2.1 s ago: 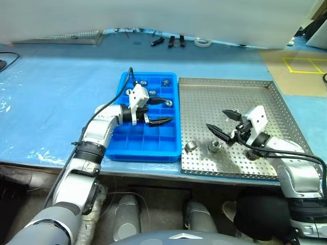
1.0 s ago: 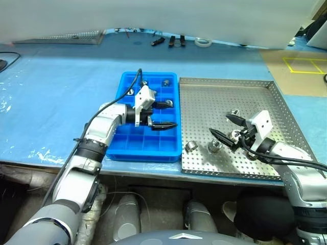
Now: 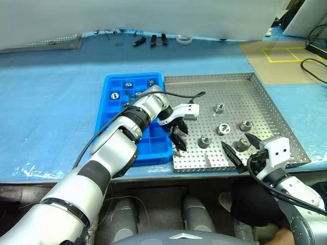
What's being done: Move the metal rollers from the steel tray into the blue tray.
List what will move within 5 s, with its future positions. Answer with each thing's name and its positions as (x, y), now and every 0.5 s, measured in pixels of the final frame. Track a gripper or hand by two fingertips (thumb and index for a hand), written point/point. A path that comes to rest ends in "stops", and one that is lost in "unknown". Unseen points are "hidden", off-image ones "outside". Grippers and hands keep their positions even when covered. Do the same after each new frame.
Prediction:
metal roller: (180, 143) (177, 143) (174, 138) (174, 134) (174, 129) (147, 104) (134, 108) (133, 113) (123, 116) (109, 121) (96, 126)
metal roller: (204, 141) (199, 140) (197, 140) (197, 141) (197, 142) (220, 150) (227, 153) (223, 150) (213, 146) (202, 142) (191, 138)
metal roller: (223, 129) (217, 128) (215, 127) (215, 128) (215, 129) hidden hidden hidden hidden hidden (207, 124)
metal roller: (243, 145) (236, 142) (234, 141) (234, 142) (235, 142) (256, 158) hidden hidden hidden hidden (226, 137)
metal roller: (246, 126) (239, 123) (236, 122) (236, 123) (236, 124) hidden (277, 145) (271, 141) hidden hidden (227, 118)
metal roller: (219, 108) (213, 107) (210, 107) (210, 107) (210, 108) (240, 117) hidden hidden hidden hidden (201, 104)
left gripper: (186, 151)/(188, 134) (178, 155)/(182, 138) (177, 150)/(181, 136) (178, 144)/(180, 131) (179, 137)/(179, 127) (155, 108)/(152, 101) (143, 109)/(137, 104) (148, 115)/(136, 105) (163, 125)/(153, 112) (181, 138)/(174, 124) (199, 151)/(195, 136)
right gripper: (221, 141)/(245, 133) (221, 142)/(245, 134) (217, 138)/(240, 128) (211, 133)/(232, 120) (205, 127)/(224, 112) (173, 121)/(183, 100) (156, 119)/(163, 96) (159, 120)/(167, 98) (180, 127)/(194, 109) (203, 136)/(224, 123) (227, 145)/(254, 137)

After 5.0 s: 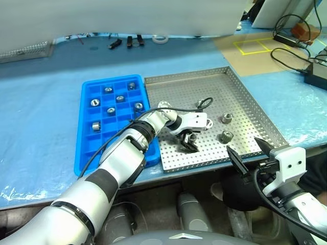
metal roller: (96, 126) (91, 129) (92, 128) hidden hidden hidden (135, 112) (124, 115) (108, 120) (96, 126) (87, 132)
metal roller: (191, 138) (186, 135) (181, 132) (162, 109) (145, 119) (136, 129) (128, 140) hidden hidden (95, 158) (87, 165)
metal roller: (207, 124) (201, 121) (201, 122) (224, 129) hidden hidden hidden hidden (218, 127) (206, 123) (198, 121)
metal roller: (226, 137) (219, 133) (221, 134) (242, 145) hidden hidden hidden hidden (238, 141) (226, 135) (216, 131)
metal roller: (227, 118) (219, 115) (220, 116) hidden hidden hidden (272, 141) (258, 133) (240, 122) (226, 117) (215, 113)
metal roller: (201, 104) (194, 103) (195, 103) (219, 109) hidden hidden hidden hidden (214, 107) (200, 103) (190, 101)
left gripper: (199, 151)/(195, 136) (191, 144)/(192, 133) (189, 141)/(189, 128) (173, 115)/(170, 105) (156, 121)/(150, 110) (147, 128)/(140, 114) (138, 135)/(130, 119) (173, 133)/(167, 114) (213, 134)/(209, 114) (211, 134)/(206, 116) (204, 132)/(199, 119)
right gripper: (227, 145)/(254, 137) (223, 142)/(249, 132) (219, 136)/(243, 122) (191, 118)/(206, 100) (175, 120)/(186, 100) (168, 122)/(178, 101) (160, 124)/(169, 103) (189, 129)/(206, 112) (222, 135)/(249, 125) (229, 138)/(259, 130) (234, 139)/(265, 131)

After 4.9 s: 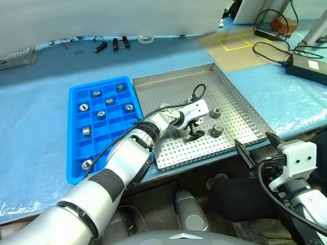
metal roller: (87, 132) (87, 132) (87, 133) (89, 132) hidden hidden hidden hidden (109, 120) (85, 132) (78, 138)
metal roller: (87, 165) (88, 166) (87, 166) hidden (127, 144) (126, 142) (126, 140) (118, 145) (107, 150) (86, 166) hidden
metal roller: (198, 121) (198, 123) (197, 120) (182, 106) (151, 109) (147, 118) (144, 126) hidden hidden (103, 144) hidden
metal roller: (217, 131) (216, 130) (216, 131) (219, 132) hidden hidden hidden hidden (240, 142) (217, 131) (209, 129)
metal roller: (216, 113) (215, 113) (215, 112) (218, 113) hidden hidden (270, 139) (259, 133) (244, 125) (216, 113) (208, 111)
metal roller: (191, 101) (189, 101) (190, 101) (202, 105) (243, 118) (243, 118) (242, 117) (231, 113) (218, 108) (190, 101) (182, 101)
left gripper: (205, 133)/(199, 118) (202, 131)/(198, 120) (200, 127)/(196, 116) (188, 113)/(183, 102) (157, 115)/(151, 105) (156, 120)/(149, 108) (154, 125)/(146, 110) (181, 128)/(175, 112) (214, 132)/(209, 113) (221, 135)/(216, 115) (185, 134)/(185, 118)
right gripper: (235, 139)/(265, 132) (232, 137)/(263, 129) (227, 134)/(255, 125) (207, 129)/(228, 114) (174, 120)/(187, 102) (173, 122)/(186, 104) (173, 125)/(185, 107) (197, 129)/(216, 114) (226, 134)/(253, 123) (244, 146)/(277, 138) (226, 134)/(253, 125)

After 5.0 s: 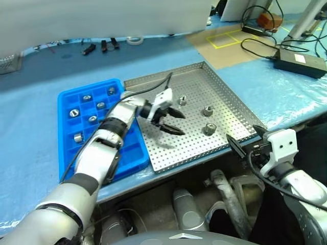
metal roller: (78, 138) hidden hidden hidden hidden hidden (135, 113) (139, 112) (139, 111) hidden hidden
metal roller: hidden (104, 155) (112, 151) (119, 148) (119, 148) (118, 148) (128, 142) (131, 140) (131, 139) (125, 140) (114, 145)
metal roller: hidden (121, 137) (130, 134) (137, 133) (137, 133) (136, 132) (147, 129) (149, 128) (149, 127) (144, 128) (131, 131)
metal roller: (209, 129) (235, 140) (248, 147) (258, 154) (258, 153) (224, 117) (175, 109) (170, 110) (166, 116) (160, 115) hidden
metal roller: (208, 111) (237, 121) (249, 128) (260, 133) (259, 133) hidden hidden (277, 147) (276, 146) hidden hidden
metal roller: (182, 101) (211, 106) (223, 110) (232, 113) (232, 113) hidden hidden (251, 122) (250, 121) hidden (225, 112)
left gripper: (185, 134)/(185, 118) (176, 135)/(174, 117) (178, 135)/(174, 118) (179, 136)/(174, 119) (178, 134)/(174, 117) (168, 122)/(163, 106) (136, 126)/(125, 111) (136, 129)/(123, 116) (141, 128)/(129, 113) (167, 119)/(158, 103) (191, 121)/(185, 104)
right gripper: (226, 134)/(253, 125) (232, 129)/(253, 121) (237, 141)/(257, 134) (248, 151)/(268, 145) (249, 150)/(263, 146) (214, 118)/(225, 110) (168, 112)/(172, 103) (163, 114)/(167, 105) (160, 113)/(172, 97) (192, 97)/(209, 87) (235, 114)/(253, 113)

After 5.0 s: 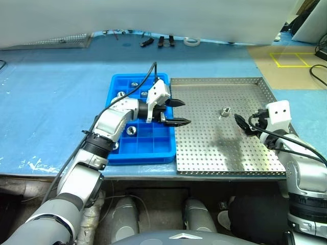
metal roller: (114, 145) (113, 147) (114, 147) (118, 145) (124, 142) (127, 140) (128, 140) (128, 139) (126, 140) (124, 140) (120, 142)
metal roller: (131, 131) (130, 131) (131, 131) (136, 130) (143, 128) (146, 127) (146, 127) (147, 127) (144, 127) (143, 127) (138, 128)
metal roller: hidden hidden hidden hidden (159, 115) (162, 114) (162, 114) (161, 115) (177, 80) hidden (236, 140)
metal roller: hidden (251, 129) (245, 126) (209, 111) (174, 102) (168, 116) (160, 136) (160, 146) (157, 142) (156, 142) (152, 143)
metal roller: (225, 112) (224, 111) (224, 111) hidden hidden (246, 119) (247, 119) hidden (244, 118) (241, 117) (238, 107)
left gripper: (191, 121)/(185, 104) (192, 126)/(188, 107) (186, 125)/(181, 107) (163, 122)/(155, 106) (139, 120)/(129, 107) (137, 127)/(126, 113) (136, 131)/(125, 117) (137, 131)/(126, 116) (145, 126)/(135, 111) (151, 125)/(143, 110) (159, 123)/(153, 108)
right gripper: (235, 114)/(253, 113) (240, 127)/(252, 126) (236, 127)/(245, 123) (202, 114)/(211, 108) (167, 105)/(177, 98) (162, 121)/(170, 111) (155, 139)/(160, 126) (154, 144)/(159, 126) (162, 137)/(169, 119) (170, 130)/(180, 114) (201, 122)/(216, 112)
human hand: outside outside outside outside outside outside outside (161, 115)/(157, 110) (179, 82)/(175, 75) (248, 133)/(240, 126) (263, 117)/(261, 111)

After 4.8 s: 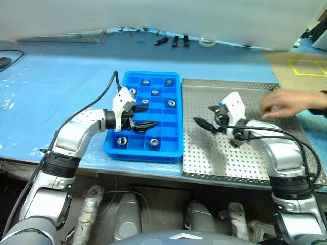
metal roller: hidden hidden hidden hidden (128, 113) (134, 111) (135, 111) (133, 111) hidden hidden hidden
metal roller: (122, 141) (117, 143) (116, 144) (115, 144) (118, 143) (127, 139) (127, 139) (126, 140) (123, 140) (120, 141) (119, 141)
metal roller: (140, 128) (135, 129) (134, 129) (133, 129) (136, 128) (145, 126) (146, 126) (144, 126) (141, 127) (138, 127) (137, 128)
metal roller: (238, 140) (232, 139) (232, 137) (222, 130) (196, 118) (169, 111) (161, 114) (160, 115) (156, 115) (153, 115) (150, 114)
metal roller: (274, 109) (183, 104) (181, 103) (180, 103) (183, 104) hidden hidden hidden hidden (187, 104) (185, 103)
left gripper: (156, 124)/(149, 108) (163, 123)/(158, 108) (163, 125)/(158, 109) (160, 127)/(154, 111) (150, 131)/(142, 115) (138, 136)/(128, 121) (138, 135)/(128, 120) (147, 130)/(139, 115) (151, 131)/(143, 115) stops
right gripper: (194, 118)/(208, 107) (212, 128)/(229, 120) (218, 134)/(231, 128) (214, 132)/(225, 126) (189, 121)/(198, 113) (164, 116)/(171, 107) (156, 116)/(166, 102) (170, 98)/(184, 88) (179, 97)/(192, 90) (182, 102)/(193, 96) (180, 106)/(190, 99)

